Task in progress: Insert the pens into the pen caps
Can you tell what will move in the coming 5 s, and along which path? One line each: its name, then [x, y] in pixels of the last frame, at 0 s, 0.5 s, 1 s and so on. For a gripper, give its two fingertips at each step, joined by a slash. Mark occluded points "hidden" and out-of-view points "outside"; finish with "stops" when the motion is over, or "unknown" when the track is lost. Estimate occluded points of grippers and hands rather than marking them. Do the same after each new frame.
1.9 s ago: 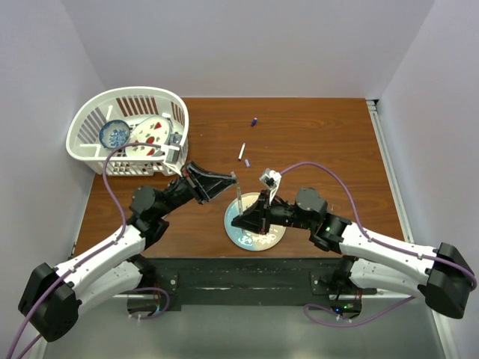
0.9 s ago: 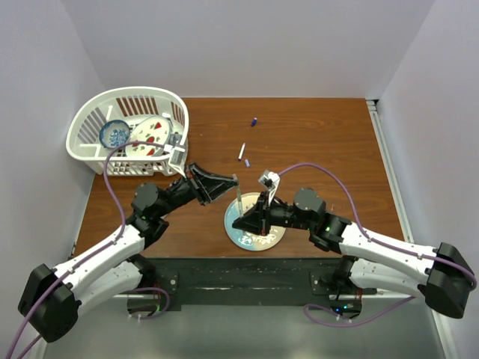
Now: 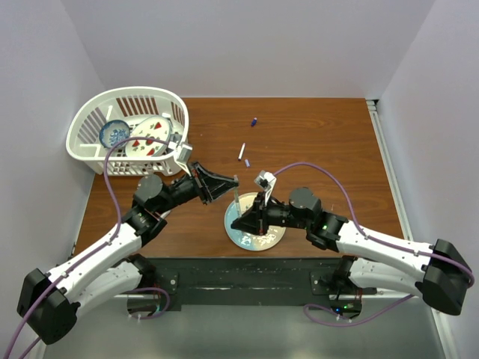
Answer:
thin grey-green pen: [237, 204] [237, 205] [237, 205] [238, 205] [238, 204] [237, 202] [237, 203] [236, 205] [236, 204] [234, 198] [234, 191]
robot's left gripper: [237, 181]/[237, 181] [236, 179]/[236, 179] [235, 179]/[235, 179] [234, 179]/[234, 179] [235, 183]/[235, 183] [235, 190]/[235, 191] [236, 181]/[239, 192] [240, 179]/[243, 185] [240, 187]/[241, 187] [234, 176]/[234, 176] [232, 168]/[232, 168]
robot's right gripper: [232, 225]/[232, 224] [231, 225]/[232, 224] [232, 225]/[232, 224] [232, 225]/[233, 224] [232, 224]/[233, 223] [232, 224]/[232, 223] [230, 220]/[230, 218] [230, 221]/[230, 220] [232, 222]/[232, 221] [230, 207]/[231, 206] [231, 199]/[232, 198]

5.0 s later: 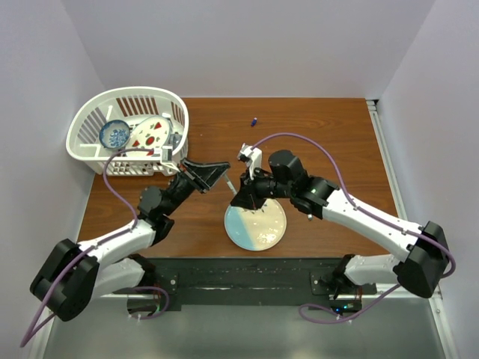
thin grey-green pen: [234, 190] [248, 183] [273, 187] [287, 202] [290, 206] stops
translucent pen cap: hidden [242, 162] [270, 170] hidden hidden hidden hidden [283, 190] [283, 190] [283, 190] hidden
robot's left gripper: [232, 168]/[232, 168] [243, 158]/[246, 160] [222, 160]/[239, 162] [187, 159]/[210, 159] [180, 161]/[204, 163] [183, 161]/[204, 165] [224, 130]/[239, 135] [240, 143]/[250, 146] [240, 148]/[247, 150] [243, 149]/[243, 149] [235, 139]/[235, 139]
robot's right gripper: [231, 199]/[232, 198] [239, 194]/[240, 193] [269, 201]/[271, 201] [293, 212]/[294, 212] [291, 215]/[296, 213] [290, 210]/[297, 208] [277, 196]/[296, 192] [277, 196]/[292, 193] [277, 197]/[291, 193] [276, 195]/[290, 192] [268, 176]/[280, 175]

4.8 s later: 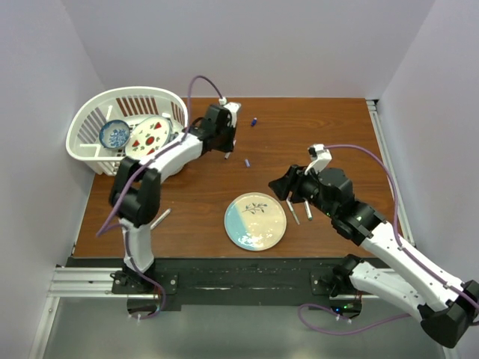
short white marker: [230, 150] [243, 158] [244, 169] [243, 174] [242, 176] [238, 173] [223, 167] [220, 173] [219, 178] [219, 184] [220, 184]
robot's left gripper: [233, 147]/[233, 147] [245, 158]/[245, 158] [246, 165]/[246, 165] [246, 168]/[248, 170] [246, 171]/[248, 174] [247, 175]/[247, 175] [236, 169]/[236, 169] [227, 175]/[227, 175] [224, 184]/[224, 184] stops
robot's right gripper: [270, 183]/[282, 182] [258, 161]/[268, 161] [248, 158]/[254, 159] [246, 156]/[246, 156] [243, 158]/[244, 158] [242, 157]/[242, 157] [244, 141]/[260, 139] [244, 122]/[263, 122] [254, 123]/[265, 125] [252, 121]/[262, 125] [253, 118]/[261, 122]

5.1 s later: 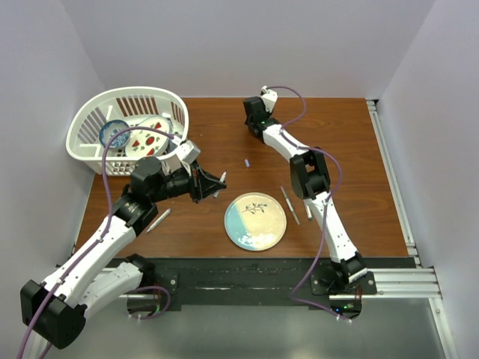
short white marker: [220, 184] [220, 184] [215, 182] [209, 179] [208, 177] [208, 177] [213, 183] [229, 202] [233, 199] stops
robot's left gripper: [225, 183]/[225, 183] [225, 183]/[225, 183] [220, 180]/[220, 180] [214, 176]/[214, 176] [213, 175]/[213, 175] [213, 175]/[213, 175] [214, 177]/[214, 177] [235, 205]/[235, 205] [239, 199]/[239, 199] stops
robot's right gripper: [253, 118]/[260, 121] [256, 119]/[259, 120] [258, 125]/[260, 126] [272, 153]/[275, 153] [271, 173]/[275, 173] [270, 173]/[276, 173] [271, 171]/[273, 171] [246, 162]/[248, 163] [242, 158]/[242, 158] [238, 160]/[238, 160] [236, 170]/[236, 170]

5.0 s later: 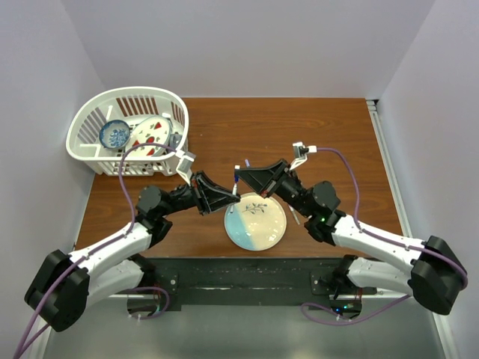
short white marker: [234, 197] [234, 197] [233, 197] [232, 197] [233, 197] [236, 198] [239, 198] [239, 198] [233, 195] [252, 175] [266, 175]
dark blue marker cap: [237, 174] [235, 177] [234, 174] [234, 173] [235, 175] [239, 178] [243, 180] [245, 183] [240, 179] hidden [266, 164]
robot's left gripper: [240, 197]/[240, 197] [239, 196]/[239, 196] [239, 196]/[239, 196] [238, 196]/[238, 196] [239, 196]/[239, 196] [240, 197]/[240, 197] [245, 196]/[245, 196] [245, 196]/[245, 196] [237, 181]/[241, 188] [222, 184]/[232, 195] [198, 184]/[216, 188]
robot's right gripper: [236, 170]/[236, 170] [235, 175]/[235, 174] [234, 171]/[235, 171] [234, 169]/[235, 169] [234, 172]/[235, 171] [236, 179]/[237, 178] [242, 181]/[243, 181] [242, 185]/[243, 185] [239, 181]/[241, 180] [254, 152]/[257, 152] [265, 163]/[267, 163]

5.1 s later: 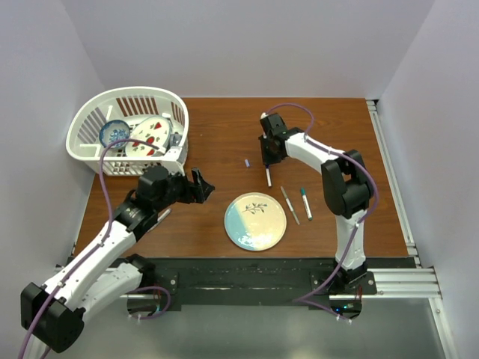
white pen with pointed tip: [159, 221] hidden [159, 221] [159, 221] [159, 221] [159, 219] [167, 213] [211, 195] [225, 191] [224, 190] [223, 187]
robot's left gripper: [194, 184]/[213, 186] [169, 200]/[182, 190] [159, 213]/[161, 194] [156, 220]/[155, 203] [156, 225]/[155, 212] [156, 222]/[156, 221] [161, 211]/[161, 211] [209, 194]/[209, 194] [225, 190]/[225, 190] [226, 190]/[228, 191] [229, 193]/[229, 193]
robot's right gripper: [266, 162]/[268, 162] [266, 162]/[275, 162] [269, 155]/[283, 155] [270, 155]/[285, 154] [271, 157]/[285, 156] [271, 157]/[285, 156] [262, 161]/[275, 160] [228, 175]/[239, 174] [220, 181]/[228, 180] [219, 179]/[220, 179] [218, 175]/[219, 175]

